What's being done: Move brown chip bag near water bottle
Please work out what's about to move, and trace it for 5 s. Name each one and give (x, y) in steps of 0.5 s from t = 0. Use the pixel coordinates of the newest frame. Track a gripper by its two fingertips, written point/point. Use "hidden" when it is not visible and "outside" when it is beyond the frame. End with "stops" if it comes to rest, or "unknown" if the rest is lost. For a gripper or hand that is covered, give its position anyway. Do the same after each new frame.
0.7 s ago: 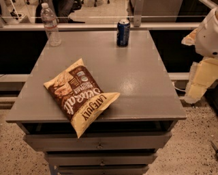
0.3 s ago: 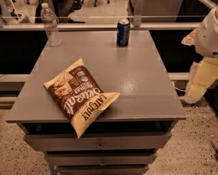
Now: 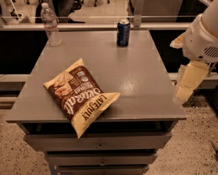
brown chip bag: (80, 96) (80, 96) (80, 96) (80, 96) (80, 96) (80, 96) (85, 91) (93, 85) (104, 76) (108, 66) (96, 58)
robot gripper: (177, 102)/(171, 45) (148, 102)/(146, 51) (127, 106)/(128, 60) (110, 110)/(115, 68) (96, 112)/(105, 73) (88, 110)/(96, 82) (92, 102)/(98, 83) (100, 91)/(105, 80) (109, 80)/(114, 72) (112, 70)/(117, 62) (100, 61)/(104, 54)

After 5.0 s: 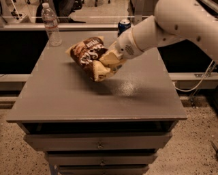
brown chip bag: (96, 58) (91, 51) (88, 45) (87, 40) (87, 35) (83, 35) (80, 35) (77, 35) (77, 37) (76, 39) (74, 41)
robot gripper: (100, 61)/(104, 54) (94, 53)/(98, 47) (91, 46)/(94, 41) (89, 41)/(92, 36) (88, 36)/(91, 32) (84, 36)/(88, 32) (81, 36)/(85, 32) (79, 37)/(82, 32) (78, 39)/(82, 32) (74, 43)/(81, 31) (75, 46)/(86, 29)

